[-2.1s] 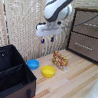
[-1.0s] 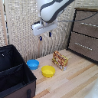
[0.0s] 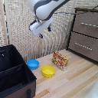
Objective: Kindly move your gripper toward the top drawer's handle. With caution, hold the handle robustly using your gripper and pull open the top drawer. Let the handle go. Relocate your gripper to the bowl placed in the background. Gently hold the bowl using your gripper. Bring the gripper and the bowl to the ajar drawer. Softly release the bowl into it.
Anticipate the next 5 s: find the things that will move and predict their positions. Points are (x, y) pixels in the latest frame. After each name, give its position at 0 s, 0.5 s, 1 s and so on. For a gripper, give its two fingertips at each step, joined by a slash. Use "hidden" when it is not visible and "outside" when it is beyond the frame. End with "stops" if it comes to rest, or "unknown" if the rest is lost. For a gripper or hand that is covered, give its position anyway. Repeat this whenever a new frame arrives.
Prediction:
gripper: (50, 31)/(43, 37) (52, 31)/(47, 38) (53, 30)/(49, 39) (55, 29)/(53, 38) (63, 25)/(61, 35) (66, 24)/(64, 34) (73, 21)/(71, 30) (80, 19)/(78, 29) (87, 20)/(84, 29) (94, 21)/(90, 30) (93, 23)/(90, 31)

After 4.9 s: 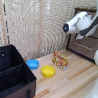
brown fabric drawer with silver handle: (88, 24) (88, 24) (86, 25) (83, 27) (81, 28) (81, 29) stops
gripper: (93, 22)/(90, 31) (93, 23)/(92, 27) (89, 25)/(89, 26) (83, 27)/(82, 29) (77, 30)/(77, 31) (74, 31)/(73, 34) (66, 31)/(64, 39) (63, 36)/(60, 44) (60, 41)/(57, 49) (57, 46)/(53, 53) (56, 47)/(51, 53)

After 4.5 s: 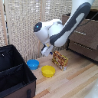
gripper: (57, 46)/(53, 53) (56, 47)/(51, 53) (55, 48)/(49, 54) (53, 48)/(46, 53) (54, 46)/(46, 49) (56, 47)/(47, 50) (52, 51)/(43, 53) (45, 53)/(37, 54) (41, 59)/(33, 60) (42, 63)/(33, 64) (40, 63)/(36, 64)

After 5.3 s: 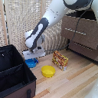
blue plastic bowl: (31, 63) (31, 57) (32, 51) (34, 39) (36, 25) (42, 12) (52, 4) (62, 2) (71, 1) hidden hidden
gripper: (38, 63)/(37, 63) (37, 59)/(36, 59) (38, 49)/(38, 49) (41, 37)/(41, 37) (44, 24)/(44, 25) (49, 10)/(49, 10) outside outside outside (92, 1)/(92, 1) outside

